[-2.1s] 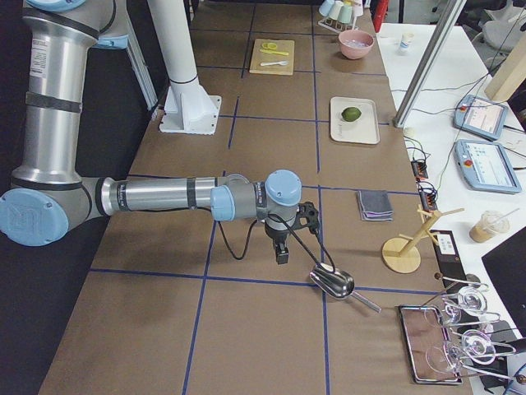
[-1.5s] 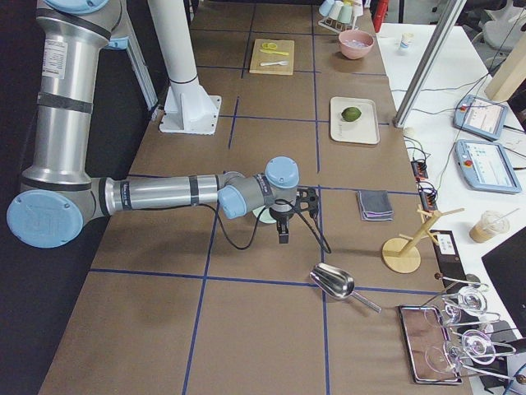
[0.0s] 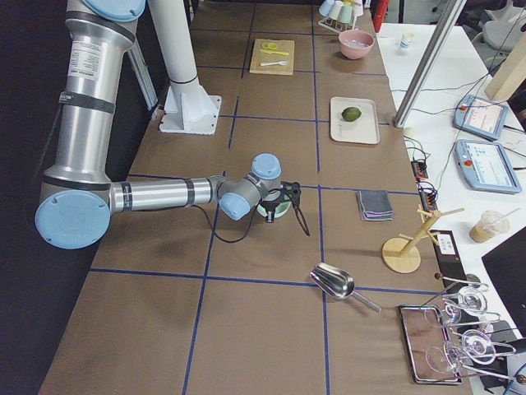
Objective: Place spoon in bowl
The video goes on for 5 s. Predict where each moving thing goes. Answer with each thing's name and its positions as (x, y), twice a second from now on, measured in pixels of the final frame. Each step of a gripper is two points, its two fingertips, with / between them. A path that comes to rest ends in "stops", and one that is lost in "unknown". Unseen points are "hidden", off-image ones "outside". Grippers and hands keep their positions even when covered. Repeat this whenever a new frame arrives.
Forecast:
light green bowl: (274, 207) (285, 169) (296, 131) (290, 109) (287, 108) (284, 110) stops
left gripper: (270, 222)/(270, 218) (278, 182)/(280, 179) (286, 143)/(288, 140) (278, 118)/(281, 116) (275, 117)/(279, 115) (273, 118)/(277, 116) (278, 121)/(282, 119) (296, 128)/(296, 125) (297, 173)/(297, 169) (294, 231)/(293, 227) (290, 276)/(289, 272)

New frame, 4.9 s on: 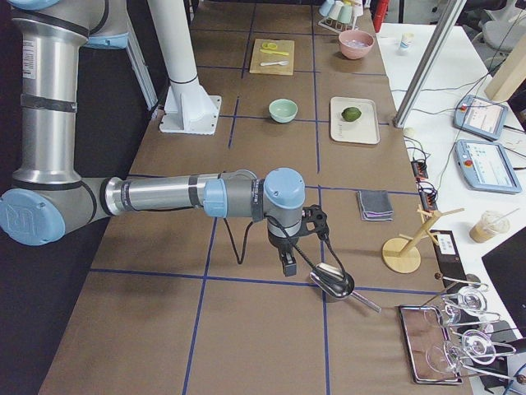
left gripper: (291, 276)/(290, 272) (287, 278)/(286, 274) (283, 280)/(282, 276) (281, 282)/(280, 278) stops
right gripper: outside outside outside (278, 56)/(278, 53) (276, 60)/(276, 57) (274, 64)/(274, 61) stops

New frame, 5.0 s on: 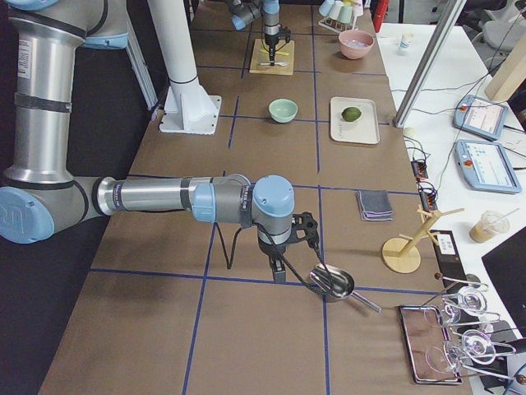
white plastic spoon: (275, 63) (278, 71) (280, 79) (279, 94) (279, 108) stops
right gripper: (272, 66)/(272, 63) (274, 73)/(275, 70) (276, 80)/(277, 77) (277, 94)/(278, 92) (277, 107)/(279, 104) (279, 98)/(281, 95) (282, 89)/(283, 85) (286, 68)/(287, 65) (292, 40)/(292, 37) (297, 13)/(297, 11) outside

